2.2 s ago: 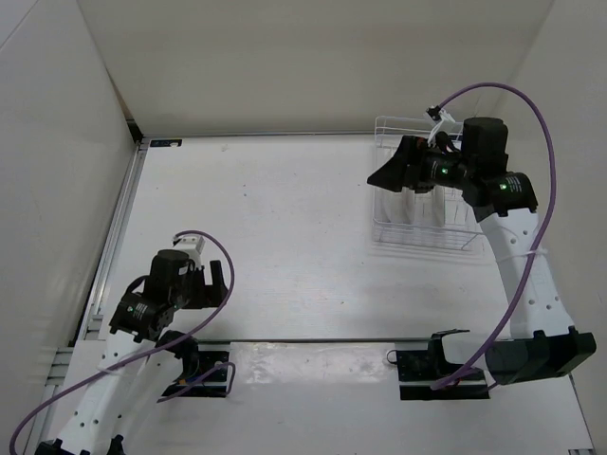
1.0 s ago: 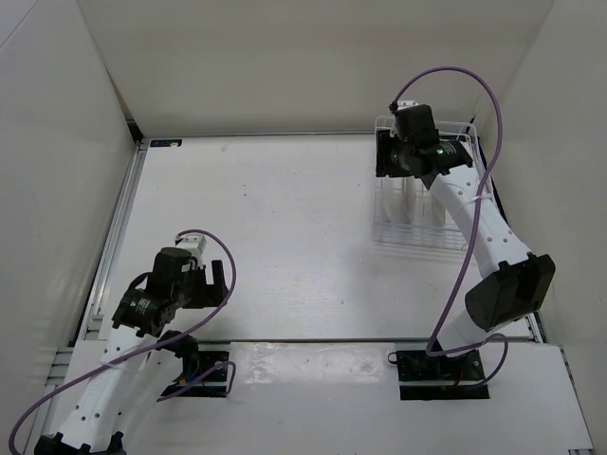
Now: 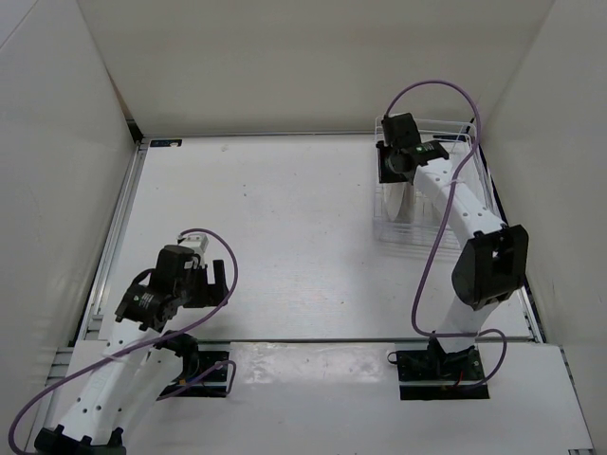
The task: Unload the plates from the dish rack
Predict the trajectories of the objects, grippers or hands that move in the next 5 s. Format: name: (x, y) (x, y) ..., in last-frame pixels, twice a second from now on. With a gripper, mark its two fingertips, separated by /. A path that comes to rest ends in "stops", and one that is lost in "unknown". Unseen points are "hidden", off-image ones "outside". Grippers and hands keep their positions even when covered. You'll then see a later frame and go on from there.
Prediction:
green-rimmed white plate: (394, 191) (390, 190) (388, 190) (388, 190) (388, 190) (389, 190) (399, 185) (405, 173) (348, 177) (331, 202) (326, 205)
green-rimmed white plate: (410, 191) (410, 191) (410, 191) (410, 191) (410, 191) (410, 191) (414, 189) (426, 187) stops
robot's right gripper: (386, 177)/(394, 176) (389, 162)/(399, 162) (385, 168)/(394, 168) (387, 172)/(388, 172) (388, 176)/(388, 176) (389, 184)/(389, 184) (392, 181)/(392, 181) (402, 148)/(402, 148) (338, 174)/(338, 174) (310, 209)/(310, 209) (305, 215)/(305, 215)

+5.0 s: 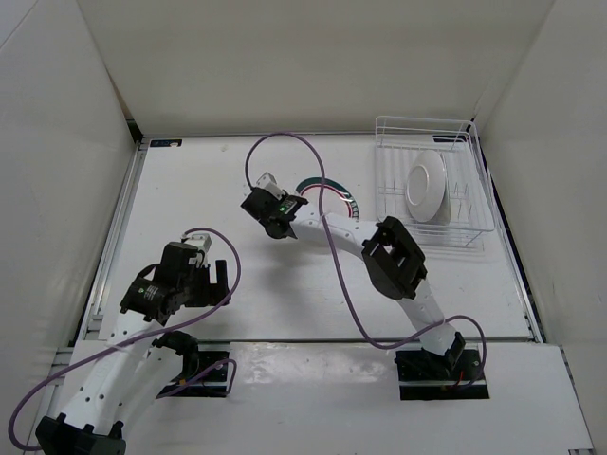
green-rimmed white plate: (325, 205) (328, 213) (327, 217) stops
robot's right gripper: (305, 215)/(305, 215) (303, 225)/(306, 222) (294, 238)/(305, 227) (365, 189)/(383, 186) (425, 198)/(440, 203) (427, 204)/(442, 211) (425, 201)/(441, 207) (418, 198)/(433, 204) (414, 184)/(427, 190) (415, 172)/(420, 174) (415, 168)/(415, 168)

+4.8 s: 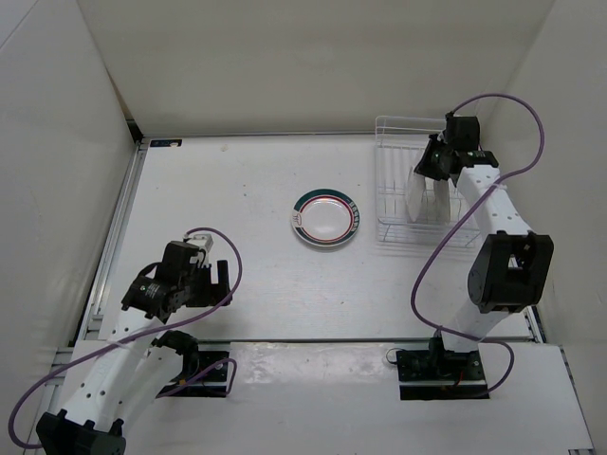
green-rimmed white plate: (415, 188) (413, 187) (418, 158) (354, 189) (325, 193) (327, 193) (330, 209) (328, 216) stops
robot's right gripper: (417, 170)/(419, 170) (411, 168)/(411, 168) (414, 145)/(414, 145) (343, 198)/(343, 198) (311, 210)/(311, 210) (306, 207)/(306, 207) (313, 221)/(313, 221) (306, 228)/(314, 215) (296, 230)/(310, 212) (303, 239)/(320, 223) (304, 212)/(325, 195)

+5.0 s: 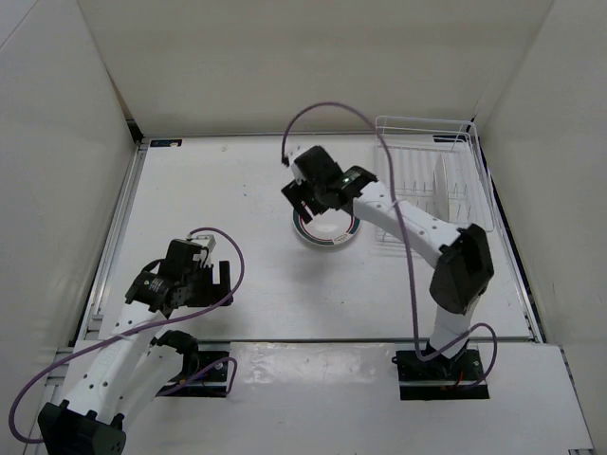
white plate with thin dark rim: (441, 190) (441, 190) (441, 190) (441, 189) (441, 188) (443, 183) (450, 159) (401, 175) (352, 252) hidden (362, 291)
robot's right gripper: (304, 211)/(325, 195) (428, 166)/(455, 171) (444, 161)/(460, 168) (439, 162)/(448, 165) (443, 159)/(443, 159) (440, 160)/(440, 160) (455, 127)/(455, 127) (379, 156)/(379, 156) (324, 267)/(324, 267) (341, 289)/(341, 289) (336, 295)/(336, 295)

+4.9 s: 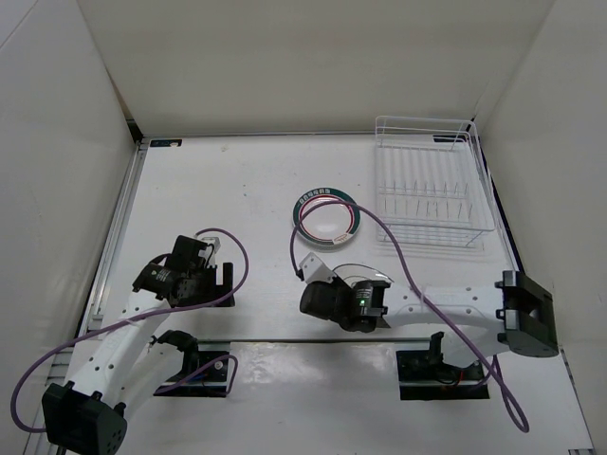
robot's left gripper: (202, 302)/(233, 302) (202, 302)/(233, 302) (202, 302)/(233, 302) (201, 302)/(232, 302) (199, 300)/(230, 300) (199, 300)/(230, 299) (200, 297)/(231, 297) (200, 297)/(232, 297) (200, 295)/(231, 295) (201, 290)/(232, 291) (197, 287)/(228, 287)
robot's right gripper: (338, 295)/(338, 295) (333, 294)/(333, 294) (328, 303)/(332, 300) (315, 308)/(336, 289) (310, 277)/(337, 255) (326, 287)/(353, 263) (361, 259)/(393, 241) (384, 253)/(417, 244) (418, 245)/(453, 249) (408, 254)/(442, 258) (397, 260)/(429, 262)

